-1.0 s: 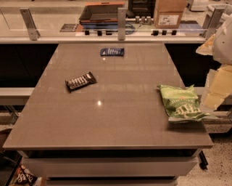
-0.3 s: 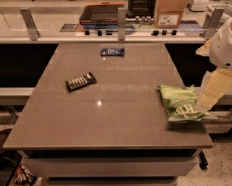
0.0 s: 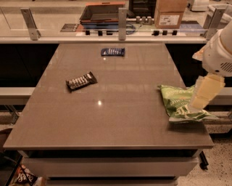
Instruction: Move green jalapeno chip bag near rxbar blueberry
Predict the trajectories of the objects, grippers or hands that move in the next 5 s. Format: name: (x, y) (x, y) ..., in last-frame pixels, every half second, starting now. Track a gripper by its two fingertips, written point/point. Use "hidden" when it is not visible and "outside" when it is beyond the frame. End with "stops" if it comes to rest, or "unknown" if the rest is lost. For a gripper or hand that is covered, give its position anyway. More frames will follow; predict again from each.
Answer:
green jalapeno chip bag: (183, 104) (183, 104) (184, 107) (187, 111) (188, 111) (188, 108) (188, 107) (187, 102) (182, 89) (173, 71) (164, 60)
robot gripper with yellow fingers: (194, 110)/(193, 57) (185, 116)/(185, 69) (183, 123)/(183, 81) (185, 129)/(184, 93) (185, 129)/(183, 100) (185, 124)/(185, 105) (186, 122)/(185, 108) (184, 116)/(184, 103) (181, 99)/(180, 89) (173, 81)/(173, 72) (164, 69)/(164, 61)

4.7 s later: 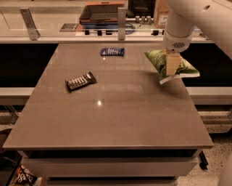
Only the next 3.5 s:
green jalapeno chip bag: (170, 66) (161, 56) (151, 50) (142, 48) (139, 48) (138, 49) (137, 50) (136, 50)
robot gripper with yellow fingers: (170, 76)/(170, 67) (161, 65)/(161, 58) (151, 60)/(150, 53) (143, 57)/(141, 51) (139, 58)/(137, 51) (138, 59)/(136, 52) (137, 59)/(135, 53) (136, 60)/(134, 53)

